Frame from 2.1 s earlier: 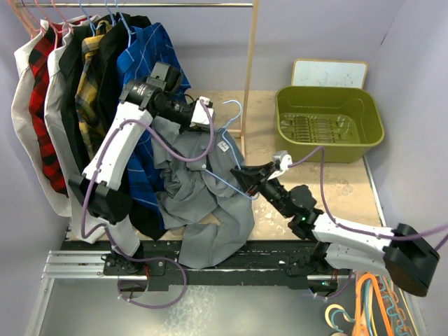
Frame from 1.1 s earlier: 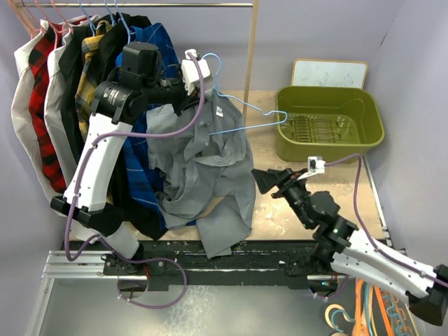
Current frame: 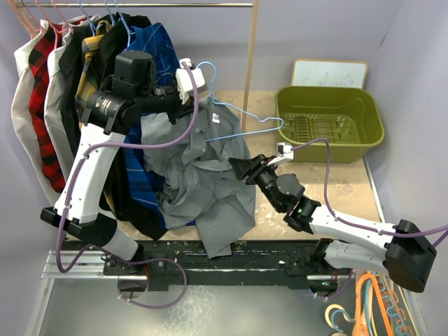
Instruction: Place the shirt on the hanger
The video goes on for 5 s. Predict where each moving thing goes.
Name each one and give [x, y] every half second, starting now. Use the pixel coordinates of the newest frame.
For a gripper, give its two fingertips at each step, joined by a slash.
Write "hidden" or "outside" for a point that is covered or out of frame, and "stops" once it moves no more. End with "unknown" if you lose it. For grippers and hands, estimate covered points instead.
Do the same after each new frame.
grey button-up shirt: [200, 171] [201, 175] [203, 180] [204, 178] [206, 178] [205, 176] [203, 168] [202, 168] [204, 182] [205, 185] [205, 185]
light blue wire hanger: [216, 117] [213, 124] [208, 131] [203, 127] [205, 126] [204, 122] [198, 115] [196, 122] [196, 142] [193, 143] [192, 141]
robot's left gripper: [200, 108]/[200, 108] [200, 114]/[200, 114] [193, 123]/[193, 123] [188, 113]/[188, 113] [186, 112]/[186, 112] [194, 114]/[194, 115] [182, 95]/[182, 95] [183, 108]/[183, 108] [188, 134]/[188, 134] [187, 132]/[187, 132] [190, 134]/[190, 134]
robot's right gripper: [231, 159]/[238, 160] [245, 164]/[245, 164] [264, 156]/[264, 156] [270, 157]/[270, 157] [265, 144]/[265, 144] [203, 139]/[203, 139] [210, 136]/[216, 132] [247, 181]/[264, 156] [234, 177]/[244, 155] [227, 177]/[229, 168] [220, 173]/[224, 160]

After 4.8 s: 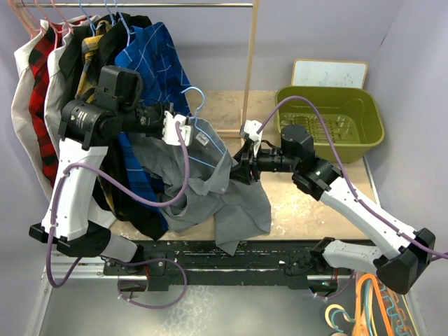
grey button-up shirt: [204, 183] [208, 188] [209, 190] [209, 189] [210, 189] [215, 191] [220, 192] [225, 174] [218, 145] [216, 133] [218, 127]
light blue wire hanger: [190, 137] [196, 146] [198, 147] [199, 146] [204, 147] [217, 149] [232, 154] [237, 120] [226, 74] [221, 56] [219, 49]
robot's left gripper: [185, 126]/[185, 126] [193, 139]/[193, 139] [194, 140]/[194, 140] [195, 140]/[195, 140] [194, 136]/[193, 142] [190, 127]/[184, 157] [171, 105]/[179, 133] [106, 49]/[141, 70] [37, 46]/[83, 43] [32, 49]/[79, 44] [36, 51]/[81, 46]
robot's right gripper: [223, 174]/[225, 166] [223, 172]/[225, 165] [225, 169]/[225, 169] [219, 170]/[219, 169] [215, 168]/[216, 167] [234, 163]/[234, 162] [249, 178]/[249, 177] [255, 134]/[256, 134] [239, 80]/[240, 80] [237, 56]/[238, 56] [233, 54]/[234, 54]

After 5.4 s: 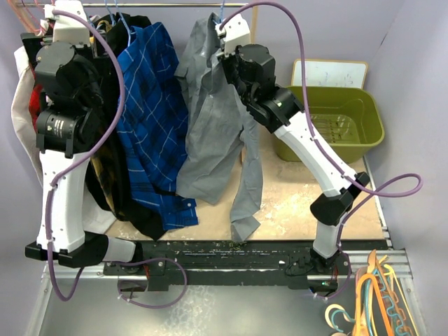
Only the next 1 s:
robot's left gripper: [41, 55]/[85, 52] [33, 66]/[75, 65] [25, 68]/[70, 67]
robot's right gripper: [230, 56]/[231, 55] [216, 66]/[245, 55] [254, 65]/[289, 58]

